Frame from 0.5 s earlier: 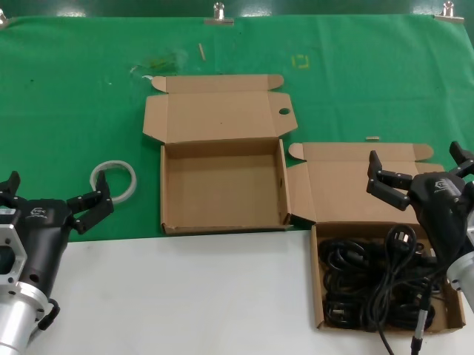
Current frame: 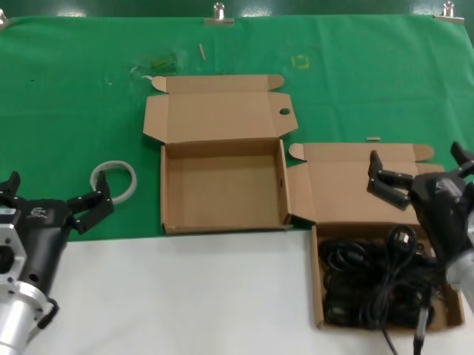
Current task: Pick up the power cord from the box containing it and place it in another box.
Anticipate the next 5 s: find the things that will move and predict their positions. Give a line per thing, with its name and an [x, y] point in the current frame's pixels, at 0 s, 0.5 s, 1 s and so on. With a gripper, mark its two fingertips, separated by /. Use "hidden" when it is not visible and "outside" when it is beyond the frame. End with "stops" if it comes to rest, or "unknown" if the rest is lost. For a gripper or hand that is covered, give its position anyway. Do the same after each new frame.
black bundled power cord: [388, 277] [388, 277] [388, 277] [388, 276] [388, 274] [388, 273] [374, 238] [321, 158] [270, 130] [246, 143] [228, 163]
robot's left gripper: [22, 165]/[105, 168] [25, 163]/[103, 167] [36, 159]/[96, 162] [52, 156]/[84, 157] [64, 155]/[73, 155] stops
robot's right gripper: [377, 148]/[456, 140] [369, 201]/[440, 211] [378, 230]/[438, 253] [378, 231]/[425, 254] [375, 232]/[404, 245] [386, 230]/[399, 236] [384, 195]/[397, 200] [332, 107]/[342, 110] [277, 88]/[282, 89] [263, 77]/[265, 80] [219, 117]/[221, 119]

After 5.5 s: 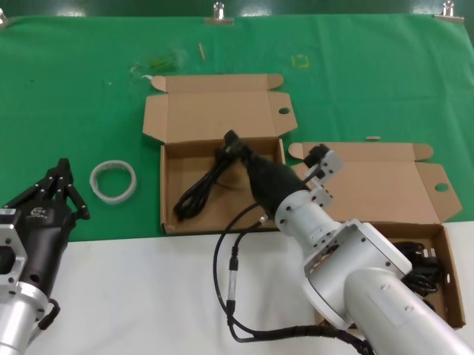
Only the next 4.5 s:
robot's left gripper: [66, 155]/[71, 155] [66, 155]/[71, 155] [65, 155]/[72, 155] [58, 155]/[78, 156] [42, 158]/[91, 160] [29, 162]/[101, 165] [22, 164]/[105, 168] stops
robot's right gripper: [233, 135]/[237, 139] [280, 102]/[296, 114] [302, 91]/[345, 103] [314, 107]/[372, 118] [330, 124]/[397, 129] [348, 138]/[418, 138] [366, 151]/[440, 146] [377, 159]/[454, 151] stops

